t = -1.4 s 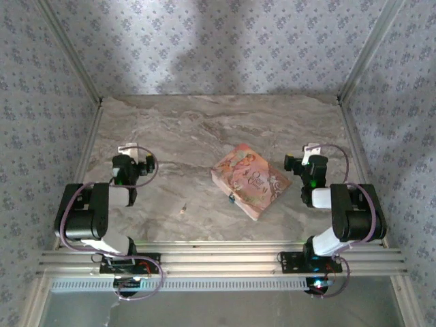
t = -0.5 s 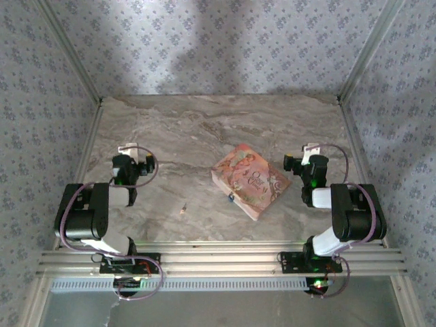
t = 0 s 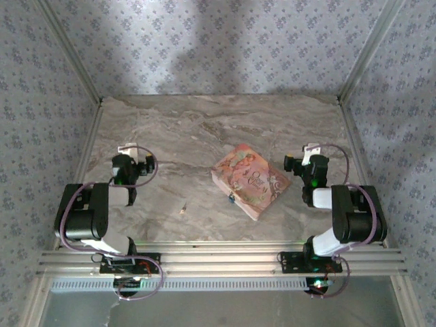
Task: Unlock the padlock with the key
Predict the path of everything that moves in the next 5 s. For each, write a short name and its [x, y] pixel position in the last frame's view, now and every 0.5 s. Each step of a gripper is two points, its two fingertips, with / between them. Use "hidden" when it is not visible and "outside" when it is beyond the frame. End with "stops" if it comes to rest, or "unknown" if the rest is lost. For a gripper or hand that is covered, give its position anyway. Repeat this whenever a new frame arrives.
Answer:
pink illustrated box: [250, 181] [245, 179] [240, 177] [227, 169] [216, 161] [215, 158] [210, 141] [208, 131] stops
small blue padlock: [232, 198] [227, 196] [223, 194] [215, 186] [214, 184] [214, 179] [210, 161] [208, 152] stops
robot's left gripper: [125, 156]/[148, 155] [133, 142]/[150, 139] [199, 153]/[213, 152] [199, 158]/[211, 156] [175, 162]/[188, 158] [183, 168]/[192, 163] [179, 142]/[190, 137] [156, 137]/[171, 133] [175, 198]/[186, 199] [180, 206]/[189, 207] [184, 207]/[185, 207]
robot's right gripper: [290, 155]/[314, 156] [298, 150]/[317, 161] [268, 187]/[287, 200] [248, 167]/[264, 174] [233, 157]/[252, 161] [235, 161]/[246, 164] [227, 133]/[240, 137] [236, 124]/[253, 131] [235, 162]/[254, 167] [229, 163]/[248, 167] [228, 169]/[244, 173]

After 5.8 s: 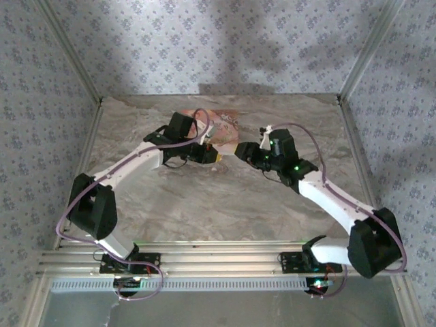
small key: [221, 159] [225, 155] [225, 154] [224, 155] [224, 157] [223, 156] [222, 154] [225, 149] [229, 140] hidden hidden
robot's left gripper: [218, 158]/[219, 158] [223, 154]/[223, 154] [223, 153]/[223, 153] [223, 155]/[223, 155] [222, 159]/[222, 159] [220, 156]/[220, 156] [220, 155]/[220, 155] [218, 155]/[218, 155] [214, 151]/[221, 156] [223, 150]/[230, 160] [233, 147]/[240, 158]
robot's right gripper: [234, 150]/[240, 154] [236, 151]/[241, 155] [226, 149]/[228, 152] [223, 145]/[227, 151] [222, 144]/[226, 152] [221, 145]/[224, 153] [219, 147]/[221, 153] [219, 150]/[219, 150] [231, 136]/[231, 136] [244, 145]/[244, 145] [246, 151]/[246, 151]

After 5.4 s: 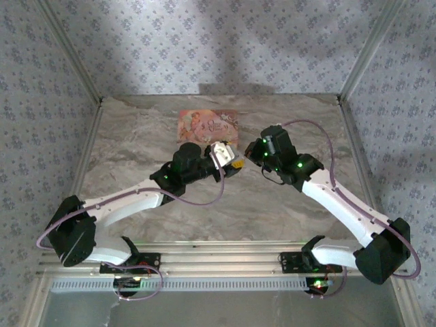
robot's left gripper: [236, 149]/[243, 161] [240, 150]/[246, 162] [243, 155]/[243, 156] [229, 147]/[229, 147] [204, 141]/[204, 142] [219, 144]/[219, 145] [228, 140]/[228, 141] [231, 139]/[231, 139] [231, 138]/[231, 138] [228, 139]/[230, 142] [222, 139]/[226, 140]
robot's right gripper: [249, 149]/[249, 149] [247, 150]/[247, 150] [248, 149]/[248, 149] [246, 140]/[256, 149] [249, 130]/[257, 136] [241, 132]/[246, 136] [235, 131]/[239, 133] [234, 130]/[235, 131] [230, 132]/[230, 132] [231, 137]/[231, 137] [235, 135]/[235, 135]

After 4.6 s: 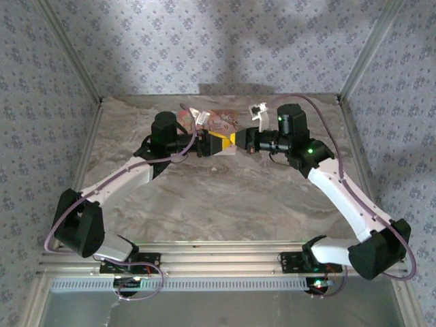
small key: [230, 140] [231, 139] [232, 140] [232, 139] [235, 143] [233, 144] [219, 144] [206, 144] [195, 144] hidden hidden
robot's left gripper: [226, 139]/[229, 142] [223, 139]/[226, 140] [232, 141]/[233, 142] [233, 140]/[233, 140] [233, 144]/[233, 144] [231, 144]/[231, 144] [230, 143]/[230, 143] [220, 142]/[220, 142] [184, 142]/[184, 142] [172, 131]/[172, 131] [179, 134]/[179, 134]
robot's right gripper: [231, 137]/[231, 137] [235, 135]/[235, 135] [232, 135]/[232, 135] [232, 134]/[232, 134] [237, 129]/[241, 130] [236, 132]/[240, 133] [232, 136]/[234, 136] [231, 134]/[236, 137] [230, 128]/[243, 133] [231, 130]/[244, 135] [234, 137]/[243, 140]

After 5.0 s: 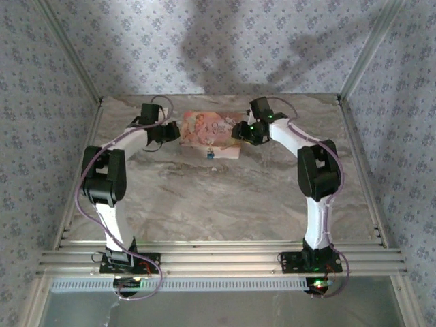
pink illustrated box: [211, 134] [223, 149] [226, 153] [226, 153] [225, 151] [225, 150] [225, 146] [225, 144] [225, 143] [225, 144] [225, 146]
small blue padlock: [211, 155] [222, 171] [225, 176] hidden hidden hidden hidden hidden hidden hidden hidden
small key: hidden hidden [181, 168] [182, 172] [183, 180] [185, 188] [185, 192] [183, 193] [183, 194] [191, 193] [200, 192]
robot's left gripper: [179, 134]/[179, 134] [191, 151]/[192, 151] [178, 157]/[178, 157] [180, 180]/[180, 180] [182, 187]/[182, 187] [182, 190]/[183, 190] [182, 192]/[182, 192] [181, 191]/[181, 191] [179, 190]/[180, 190] [187, 195]/[187, 195] [197, 191]/[197, 191]
robot's right gripper: [234, 136]/[243, 140] [243, 153]/[256, 156] [244, 163]/[258, 166] [224, 180]/[237, 181] [218, 172]/[231, 173] [218, 172]/[228, 172] [221, 168]/[229, 168] [221, 165]/[229, 166] [222, 164]/[226, 165] [221, 168]/[224, 168] [222, 164]/[225, 165]

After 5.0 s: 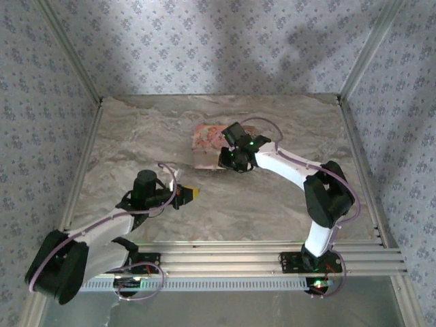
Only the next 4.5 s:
small key: [200, 192] [204, 186] [208, 179] [212, 174] [213, 173] stops
robot's left gripper: [197, 191]/[197, 191] [204, 181]/[204, 181] [207, 179]/[208, 179] [210, 174]/[210, 175] [210, 174]/[210, 174] [211, 172]/[211, 172] stops

